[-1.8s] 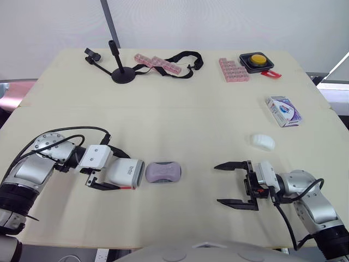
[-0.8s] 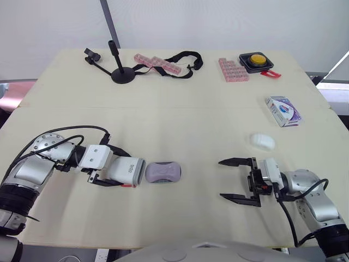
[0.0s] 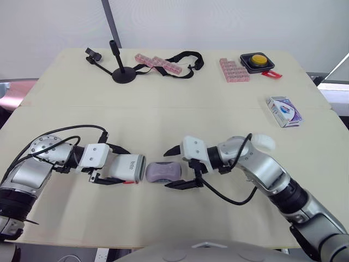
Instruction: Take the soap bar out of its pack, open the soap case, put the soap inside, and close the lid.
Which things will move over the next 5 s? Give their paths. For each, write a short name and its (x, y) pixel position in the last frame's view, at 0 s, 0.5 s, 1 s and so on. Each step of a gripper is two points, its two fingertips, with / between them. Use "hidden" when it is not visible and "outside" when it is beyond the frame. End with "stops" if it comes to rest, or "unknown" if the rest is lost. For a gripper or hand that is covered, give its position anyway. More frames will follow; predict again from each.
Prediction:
purple soap bar: (163, 172) (163, 172) (162, 169) (195, 158) (201, 154) (200, 150) (196, 149) (192, 147) (191, 147) (181, 146) (181, 146)
white soap case with grey rim: (127, 168) (128, 166) (129, 164) (140, 158) (158, 154) (167, 149) (172, 148) (176, 147) stops
white soap case lid: (263, 142) (263, 142) (261, 141) (267, 145) hidden hidden hidden hidden (271, 146) hidden hidden
left gripper: (131, 154)/(126, 181) (131, 152)/(127, 179) (133, 151)/(128, 177) (144, 145)/(141, 171) (163, 142)/(161, 167) (171, 136)/(169, 160) (175, 136)/(174, 160) (178, 134)/(178, 158) stops
right gripper: (163, 156)/(164, 186) (161, 161)/(160, 188) (160, 161)/(158, 180) (192, 149)/(190, 168) (197, 144)/(196, 164) (197, 141)/(197, 161) (195, 140)/(195, 159) (196, 138)/(195, 159) (207, 136)/(206, 160) (210, 145)/(210, 156) (200, 150)/(199, 151)

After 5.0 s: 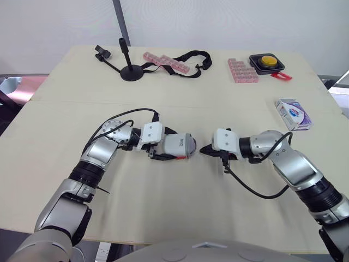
purple soap bar: (181, 146) (181, 145) (181, 145) (179, 145) (189, 139) (193, 142) (196, 144) (195, 144) (198, 145) (207, 147) (215, 150)
white soap case with grey rim: (176, 146) (176, 145) (176, 145) (174, 145) (185, 139) (189, 142) (192, 144) (192, 144) (195, 146) (203, 148) (212, 152)
left gripper: (178, 134)/(177, 157) (178, 133)/(177, 157) (178, 133)/(177, 157) (176, 133)/(176, 157) (186, 126)/(187, 152) (190, 129)/(190, 156) (193, 131)/(192, 158) (193, 131)/(193, 158) (192, 132)/(191, 160) (188, 136)/(187, 164) (193, 132)/(196, 158)
right gripper: (200, 150)/(199, 151) (196, 146)/(196, 148) (196, 146)/(196, 148) (217, 142)/(216, 145) (210, 158)/(205, 164) (202, 151)/(196, 158) (196, 147)/(190, 154) (196, 147)/(190, 153) (199, 147)/(192, 154) (207, 149)/(201, 157) (216, 150)/(213, 163)

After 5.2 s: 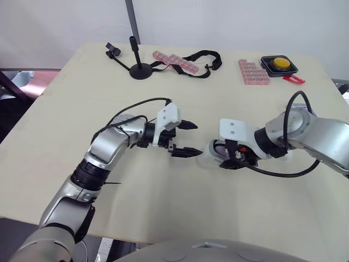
purple soap bar: (219, 152) (214, 148) (218, 151) (220, 152) (219, 152) (219, 152) (219, 152) (218, 152) (214, 153) (206, 154) (200, 156)
white soap case with grey rim: (216, 153) (212, 151) (216, 153) (217, 154) (217, 153) (217, 153) (216, 153) (215, 153) (212, 155) (205, 157) (200, 159)
white soap case lid: (280, 151) (280, 151) (280, 151) (280, 151) (280, 151) (280, 151) (280, 151) (280, 151) (280, 151) hidden (273, 145)
left gripper: (198, 128)/(203, 152) (214, 136)/(219, 168) (214, 137)/(218, 168) (214, 138)/(216, 167) (214, 138)/(216, 166) (214, 139)/(216, 166) (213, 142)/(216, 163) (213, 144)/(217, 162) (209, 145)/(213, 163) (200, 145)/(205, 165) (195, 147)/(200, 167)
right gripper: (220, 150)/(219, 166) (216, 146)/(215, 162) (219, 149)/(218, 165) (221, 150)/(219, 166) (220, 150)/(219, 166) (220, 150)/(219, 166) (220, 150)/(219, 166) (219, 149)/(218, 165) (219, 145)/(217, 166) (221, 145)/(218, 170) (234, 146)/(227, 171)

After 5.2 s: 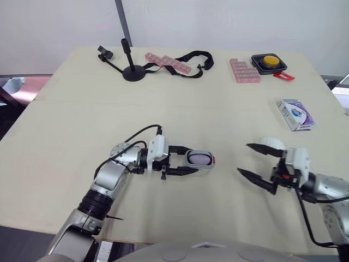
purple soap bar: (200, 159) (200, 159) (202, 160) (205, 160) (207, 162) (208, 162) (208, 161) (209, 153) (210, 145) hidden hidden
white soap case with grey rim: (199, 162) (199, 162) (202, 162) (204, 163) (206, 164) (207, 164) (208, 163) (209, 156) (210, 148) (212, 146) (212, 146)
white soap case lid: (272, 145) (270, 144) (272, 145) (274, 145) (274, 145) (273, 145) (272, 144) (254, 135) (228, 130) (215, 136) (215, 137)
left gripper: (194, 151)/(198, 170) (194, 150)/(198, 170) (197, 151)/(201, 170) (199, 151)/(204, 171) (201, 152)/(206, 172) (202, 152)/(207, 172) (202, 151)/(207, 171) (203, 145)/(209, 163) (205, 137)/(211, 154) (206, 135)/(213, 151) (207, 135)/(213, 150)
right gripper: (246, 145)/(237, 168) (316, 153)/(303, 170) (300, 142)/(291, 160) (284, 132)/(279, 150) (278, 135)/(274, 153) (274, 136)/(270, 154) (273, 135)/(269, 150) (252, 126)/(252, 142) (225, 120)/(228, 139) (212, 125)/(216, 144) (211, 127)/(215, 144)

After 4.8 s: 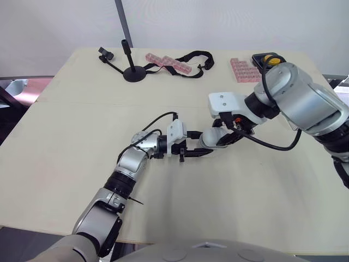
right gripper: (212, 127)/(216, 145) (210, 127)/(214, 144) (209, 126)/(213, 144) (221, 126)/(226, 149) (239, 130)/(243, 155) (252, 146)/(253, 161) (245, 147)/(245, 151) (230, 127)/(230, 129) (214, 130)/(213, 132) (211, 135)/(210, 137) (207, 137)/(207, 139)

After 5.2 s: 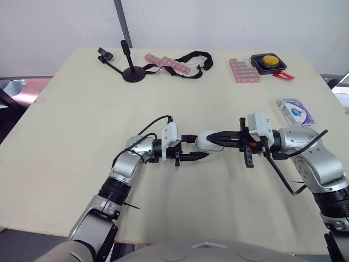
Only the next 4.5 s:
right gripper: (206, 136)/(206, 139) (213, 135)/(212, 137) (215, 134)/(214, 136) (212, 135)/(212, 137) (212, 132)/(212, 134) (213, 130)/(213, 132) (213, 131)/(213, 133) (209, 130)/(209, 132) (222, 137)/(222, 140) (229, 145)/(229, 147)

